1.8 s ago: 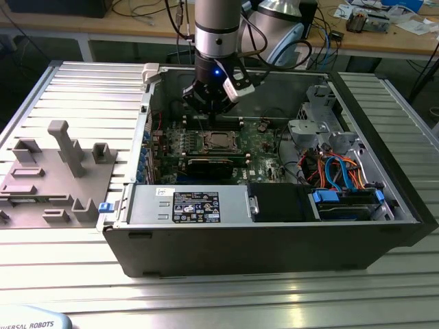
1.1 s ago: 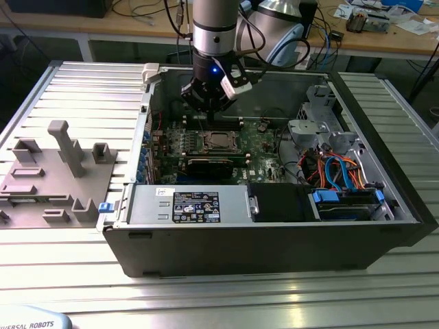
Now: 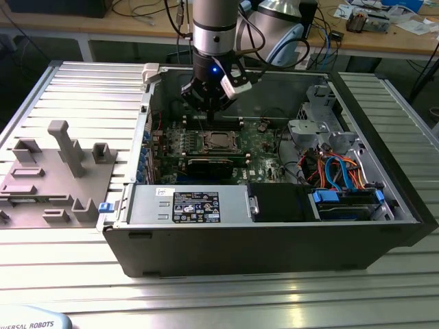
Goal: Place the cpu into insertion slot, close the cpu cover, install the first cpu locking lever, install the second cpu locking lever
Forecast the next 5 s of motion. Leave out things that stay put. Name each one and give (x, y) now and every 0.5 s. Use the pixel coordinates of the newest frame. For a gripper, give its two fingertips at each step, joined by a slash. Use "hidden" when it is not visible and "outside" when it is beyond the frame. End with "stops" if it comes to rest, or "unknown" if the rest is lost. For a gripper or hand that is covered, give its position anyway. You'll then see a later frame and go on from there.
gripper: (210, 123)/(209, 123) (210, 123)/(209, 123) (209, 122)/(209, 122) (209, 122)/(209, 122) (208, 122)/(208, 122) (205, 122)/(205, 122) (204, 122)/(204, 122) (203, 122)/(203, 122) stops

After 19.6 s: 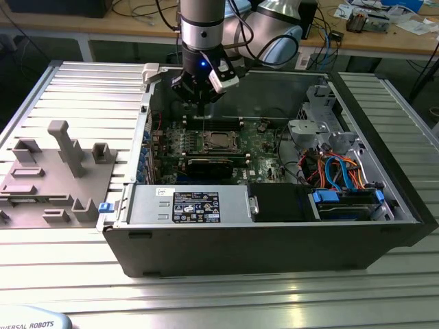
metal cpu locking lever: (204, 122) (204, 122) (204, 122) (205, 122) (208, 123) (211, 124) (213, 125) stops

